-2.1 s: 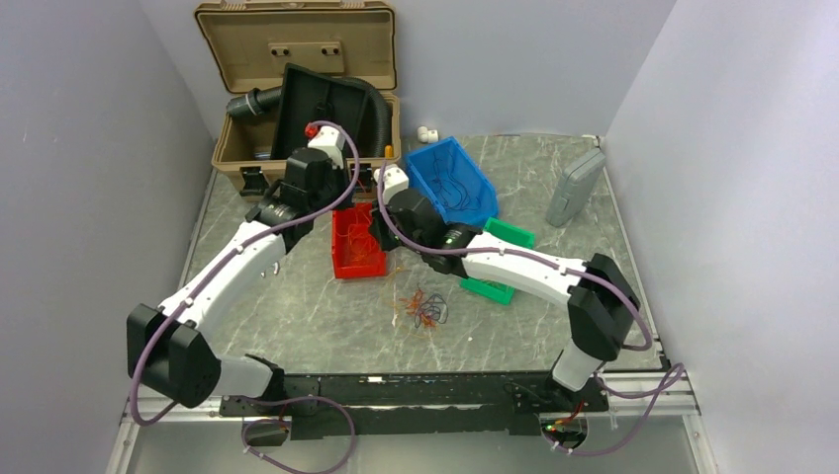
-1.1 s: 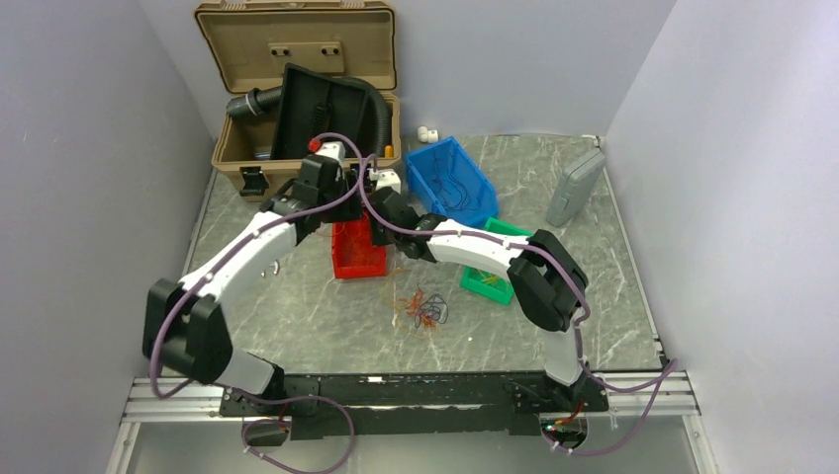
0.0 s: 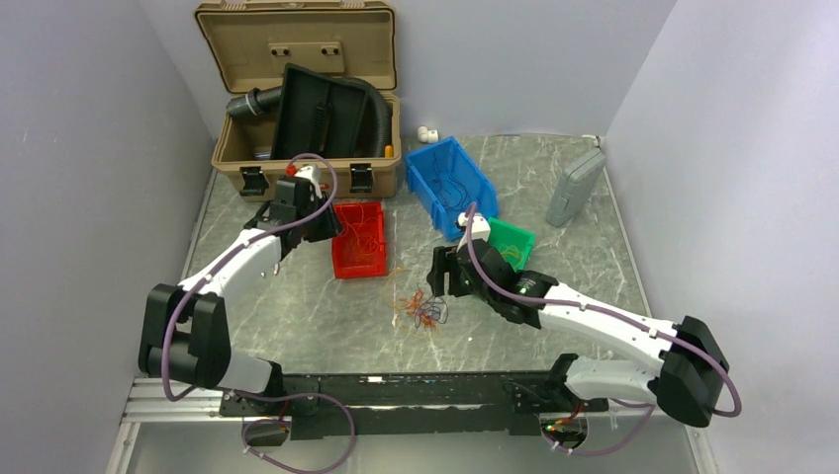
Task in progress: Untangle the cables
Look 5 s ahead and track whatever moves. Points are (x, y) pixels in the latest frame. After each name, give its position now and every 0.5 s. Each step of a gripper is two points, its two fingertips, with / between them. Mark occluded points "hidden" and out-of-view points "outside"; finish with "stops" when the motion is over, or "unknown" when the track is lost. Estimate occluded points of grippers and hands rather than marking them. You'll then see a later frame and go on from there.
purple cable: (431, 310) (431, 309) (427, 303) (421, 271) (437, 242) (460, 216) (509, 165) (464, 164) (449, 172) (448, 186) (447, 195)
orange cable: (418, 309) (418, 309) (417, 307) (416, 305) (423, 304) (438, 297) (429, 302) (419, 304) stops
yellow cable: (400, 296) (400, 296) (400, 296) (400, 296) (402, 295) (413, 293) (403, 292) (393, 295) (385, 295) stops
robot's left gripper: (333, 230)/(342, 228) (352, 229)/(355, 229) (338, 222)/(369, 223) (365, 261)/(390, 275) (394, 280)/(415, 297) (419, 285)/(419, 285) (395, 302)/(395, 302) (382, 293)/(382, 293) (376, 293)/(376, 293) stops
robot's right gripper: (428, 277)/(456, 272) (429, 303)/(455, 298) (433, 301)/(433, 301) (429, 267)/(429, 267) (452, 220)/(452, 219) (473, 194)/(473, 194) (542, 147)/(542, 147) (475, 139)/(476, 139) (460, 136)/(461, 136) (451, 149)/(452, 149) (435, 192)/(462, 187)

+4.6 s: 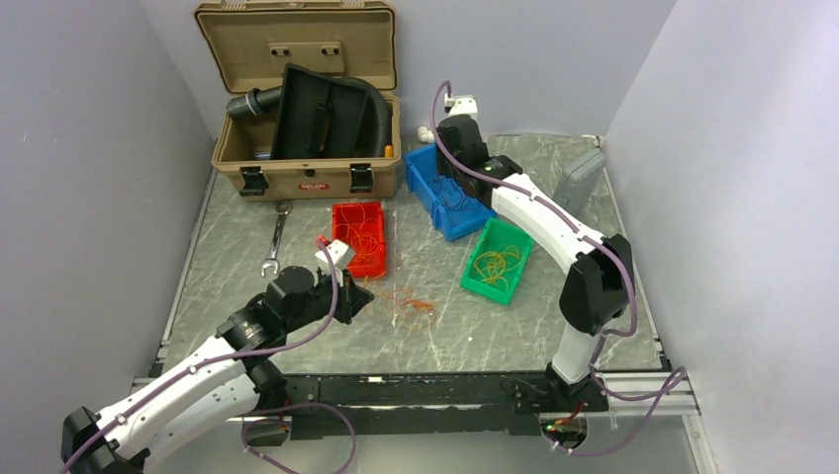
orange cable: (413, 304) (413, 304) (413, 304) (411, 303) (410, 299) (415, 278) (421, 258) (431, 247) (436, 238) (539, 234) (556, 243)
yellow cable: (383, 296) (382, 295) (381, 293) (381, 293) (382, 293) (393, 290) (406, 289) (417, 283) (417, 277) (352, 295) (331, 295)
robot's left gripper: (372, 294)/(372, 294) (373, 289)/(373, 289) (372, 288)/(372, 288) (370, 287)/(370, 287) (369, 286)/(369, 286) (362, 282)/(387, 296) (382, 293)/(405, 308) (408, 291)/(424, 312) (424, 305)/(424, 305) (371, 294)/(371, 294) (348, 295)/(348, 295)
robot's right gripper: (443, 160)/(456, 158) (430, 214)/(453, 207) (405, 295)/(427, 283) (375, 303)/(395, 283) (392, 285)/(393, 285) (410, 250)/(410, 250) (423, 229)/(423, 229) (427, 223)/(427, 222) (443, 215)/(443, 215) (579, 212)/(580, 212) (571, 216)/(572, 216)

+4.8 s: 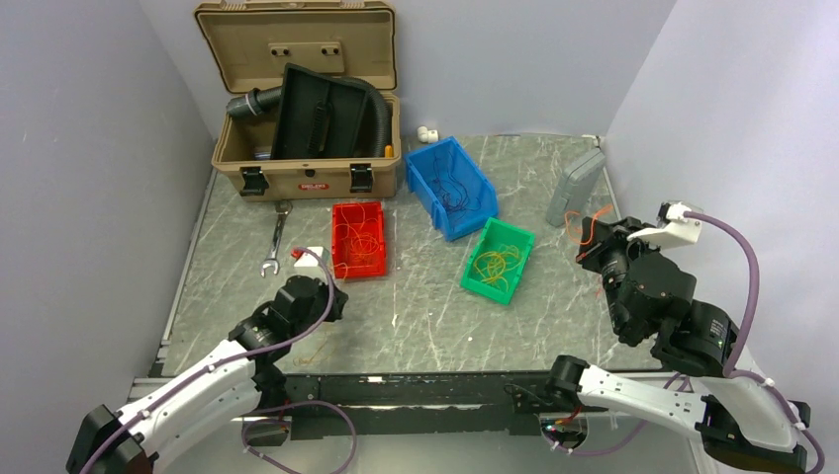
orange cable: (589, 240) (496, 245) (435, 225) (370, 210) (358, 204) (344, 174) (355, 226) (363, 238) stops
yellow cable: (329, 301) (331, 283) (312, 272) (292, 261) (278, 258) (275, 258) (278, 258) (287, 259) (302, 259) (336, 263) (383, 300)
robot's left gripper: (346, 295)/(346, 295) (350, 278)/(350, 278) (329, 267)/(329, 267) (304, 258)/(304, 258) (291, 258)/(291, 258) (290, 257)/(290, 257) (292, 257)/(292, 257) (299, 258)/(299, 258) (311, 258)/(311, 258) (359, 256)/(359, 256) (381, 264)/(410, 276)
robot's right gripper: (586, 217)/(587, 217) (512, 216)/(512, 216) (433, 197)/(433, 196) (366, 179)/(366, 179) (356, 168)/(356, 168) (344, 137)/(344, 137) (358, 218)/(358, 218) (360, 241)/(361, 241) (348, 224)/(372, 215) (402, 240)/(437, 228) (433, 267)/(470, 257)

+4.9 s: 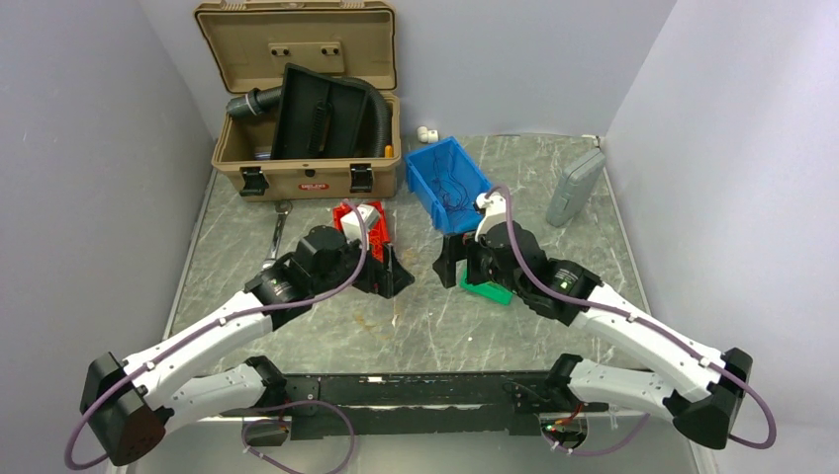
yellow cable: (384, 297) (378, 322) (378, 321) (382, 315) (400, 293) (452, 269) (474, 275) (488, 269) (494, 266) stops
robot's left gripper: (384, 265)/(412, 277) (333, 260)/(367, 265) (318, 284)/(352, 286) (315, 285)/(350, 288) (315, 280)/(349, 285) stops
robot's right gripper: (435, 265)/(472, 254) (400, 298)/(436, 291) (377, 301)/(410, 293) (388, 302)/(388, 302) (406, 267)/(407, 267) (463, 247)/(464, 247) (485, 265)/(485, 265) (503, 259)/(503, 259) (500, 238)/(500, 238) (507, 251)/(508, 251) (514, 254)/(514, 254)

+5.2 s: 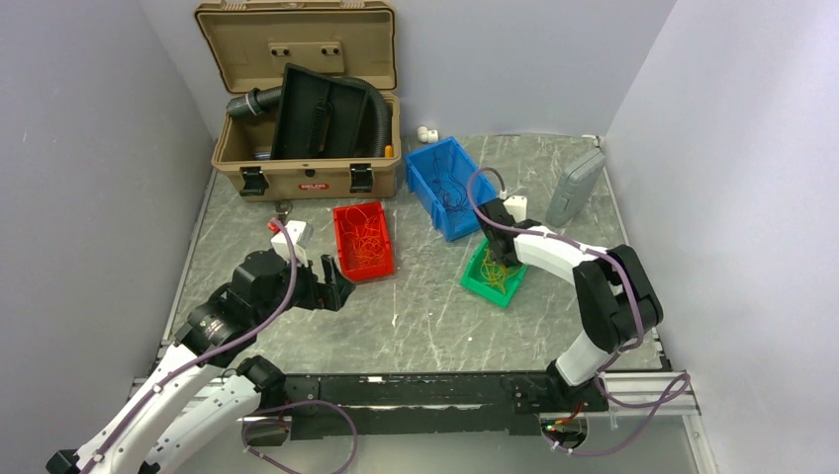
robot's left gripper: (319, 277)/(353, 284) (321, 278)/(355, 285) (324, 278)/(357, 285) (324, 277)/(358, 284) (325, 278)/(358, 284) (324, 280)/(357, 287) (323, 280)/(357, 286) (324, 280)/(357, 286) (324, 279)/(358, 285) (312, 276)/(347, 277) (280, 276)/(318, 270)
robot's right gripper: (510, 258)/(511, 258) (502, 240)/(519, 242) (475, 241)/(502, 242) (451, 263)/(472, 260) (458, 274)/(473, 270) (463, 276)/(470, 274) (471, 267)/(471, 266) (505, 268)/(505, 268) (493, 243)/(511, 245) (498, 241)/(535, 245) (520, 242)/(558, 250)

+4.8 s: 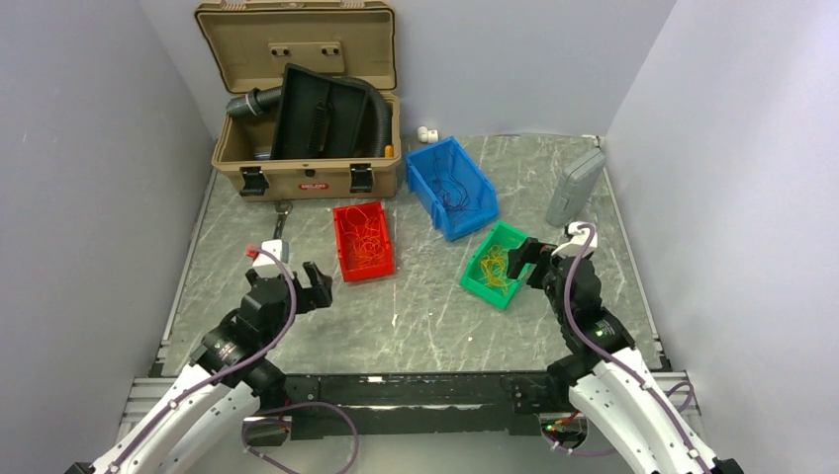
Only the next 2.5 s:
robot's left gripper: (292, 281)/(329, 277) (258, 256)/(297, 247) (250, 245)/(284, 231) (238, 243)/(274, 230) (258, 238)/(295, 239) unknown
robot's right gripper: (512, 251)/(549, 257) (540, 225)/(575, 237) (551, 218)/(583, 232) (555, 229)/(589, 244) (537, 225)/(572, 232) unknown

